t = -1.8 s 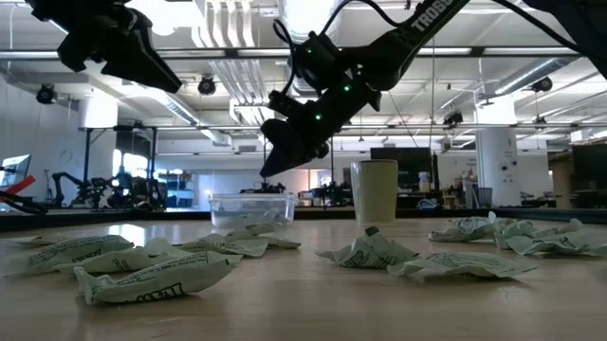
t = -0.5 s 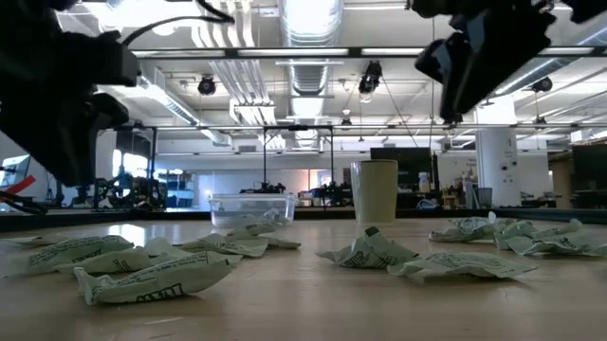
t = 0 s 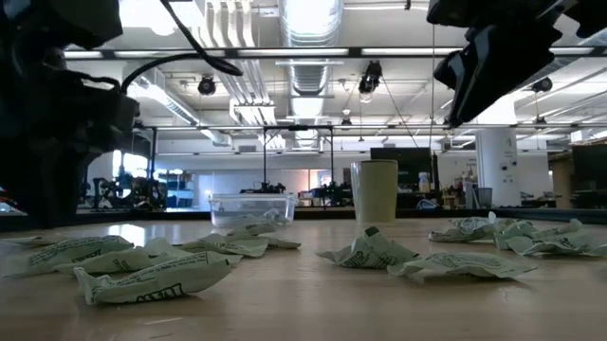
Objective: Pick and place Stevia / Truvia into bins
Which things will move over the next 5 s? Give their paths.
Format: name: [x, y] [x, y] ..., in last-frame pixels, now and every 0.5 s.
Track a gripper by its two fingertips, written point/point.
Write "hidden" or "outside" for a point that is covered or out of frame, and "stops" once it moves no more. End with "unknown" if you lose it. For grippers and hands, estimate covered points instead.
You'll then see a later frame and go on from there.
pale green sweetener packet: [34, 242] [37, 241] [45, 238] [67, 235] [80, 234] [80, 234] [81, 234] [81, 235] [103, 224] [139, 206] [191, 175]
robot's left gripper: [63, 220]/[50, 224] [58, 234]/[44, 239] [47, 238]/[47, 238] [93, 210]/[93, 210] [113, 195]/[113, 195] [112, 205]/[96, 215] [96, 232]/[74, 242] [90, 235]/[78, 239] [86, 235]/[85, 236] [126, 215]/[125, 216] [209, 153]/[209, 154]
robot's right gripper: [461, 120]/[455, 123] [459, 117]/[453, 120] [458, 117]/[453, 119] [458, 116]/[452, 119] [454, 114]/[449, 116] [452, 116]/[447, 118] stops

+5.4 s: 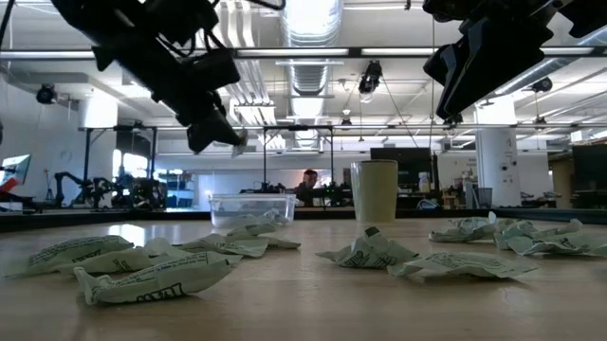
pale green sweetener packet: [240, 144] [241, 152] [242, 191] [243, 215] stops
robot's left gripper: [235, 140]/[235, 141] [236, 150]/[237, 150] [236, 175]/[238, 180] [239, 151]/[242, 159] [232, 117]/[235, 122] [210, 57]/[206, 55] [202, 47]/[196, 44] [202, 47]/[196, 44] [202, 47]/[196, 44] [202, 48]/[196, 46] [201, 52]/[195, 49]
robot's right gripper: [449, 114]/[443, 116] [449, 115]/[444, 117] [448, 113]/[442, 116] [456, 130]/[451, 132] [461, 166]/[460, 165] [464, 193]/[465, 191] [476, 231]/[478, 226] [473, 226]/[473, 222] [467, 212]/[467, 210] [457, 213]/[457, 212] [469, 234]/[467, 230]

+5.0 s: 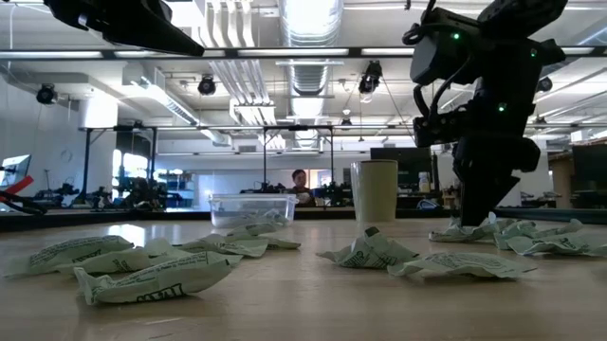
pale green sweetener packet: [471, 227] [470, 226] [431, 203] [362, 149] [309, 121] [279, 143] [258, 167] [261, 187] [256, 210] stops
robot's left gripper: [201, 52]/[195, 49] [201, 52]/[195, 50] [201, 52]/[195, 50] [201, 52]/[195, 50] [201, 52]/[195, 50] [201, 52]/[195, 50] [201, 53]/[194, 51] [201, 53]/[195, 51] [201, 53]/[194, 51] [201, 53]/[194, 51] [191, 63]/[177, 57]
robot's right gripper: [469, 234]/[467, 230] [470, 231]/[470, 231] [424, 205]/[424, 205] [351, 143]/[351, 143] [299, 113]/[299, 113] [263, 137]/[264, 137] [253, 164]/[253, 164] [260, 171]/[265, 171] [254, 160]/[253, 168] [261, 131]/[254, 143] [318, 116]/[307, 132]

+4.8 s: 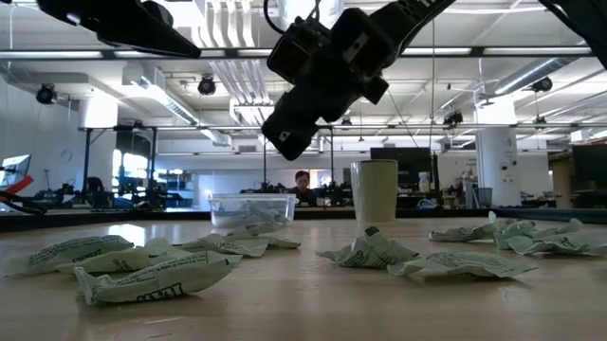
pale green sweetener packet: [251, 231] [251, 231] [251, 231] [251, 231] [253, 229] [263, 176] [254, 164] [236, 184] [236, 204] [237, 210] [237, 210]
robot's left gripper: [198, 54]/[189, 50] [206, 120]/[191, 119] [253, 174]/[245, 181] [259, 221]/[253, 229] [253, 228]/[251, 230] [268, 186]/[268, 186] [253, 159]/[253, 159] [240, 176]/[241, 177] [239, 170]/[241, 178] [244, 119]/[247, 124] [241, 90]/[243, 92]
robot's right gripper: [289, 102]/[278, 118] [363, 129]/[355, 139] [454, 120]/[449, 122] [469, 102]/[464, 106] [466, 103]/[461, 106] [465, 103]/[461, 106] [464, 102]/[460, 105] [464, 102]/[460, 105] [480, 134]/[476, 136] [518, 195]/[510, 195] [511, 209]/[501, 206]

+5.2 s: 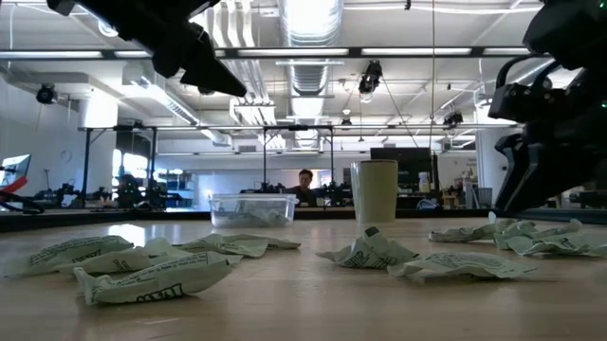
pale green sweetener packet: [510, 227] [510, 227] [510, 227] [510, 227] [511, 227] [483, 194] [414, 113] [331, 151] [309, 170] [287, 190] [265, 209]
robot's left gripper: [241, 90]/[242, 92] [241, 90]/[242, 92] [241, 90]/[242, 92] [241, 92]/[242, 94] [240, 93]/[241, 96] [240, 93]/[241, 96] [240, 93]/[241, 96] [195, 93]/[192, 95] [164, 95]/[159, 95] stops
robot's right gripper: [509, 211]/[500, 208] [510, 218]/[502, 215] [509, 218]/[502, 215] [507, 221]/[501, 218] [509, 224]/[505, 222] [498, 213]/[498, 213] [409, 113]/[409, 113] [323, 150]/[323, 150] [263, 160]/[263, 160] [261, 177]/[261, 177] [271, 158]/[276, 159]

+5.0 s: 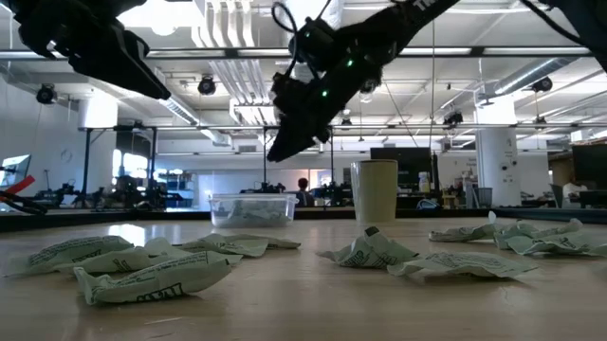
pale green sweetener packet: [71, 255] [71, 255] [71, 255] [71, 255] [71, 255] [71, 255] [69, 255] [126, 217] [183, 180] [230, 153] [235, 167]
robot's left gripper: [167, 94]/[161, 93] [174, 111]/[166, 109] [179, 161]/[165, 161] [149, 138]/[121, 134] [106, 179]/[60, 183] [122, 213]/[86, 222] [104, 235]/[65, 245] [82, 255]/[71, 258] [159, 191]/[158, 192] [232, 156]/[232, 157] [239, 175]/[239, 176]
robot's right gripper: [271, 158]/[276, 159] [335, 120]/[332, 123] [428, 133]/[422, 136] [458, 135]/[453, 138] [455, 135]/[450, 138] stops

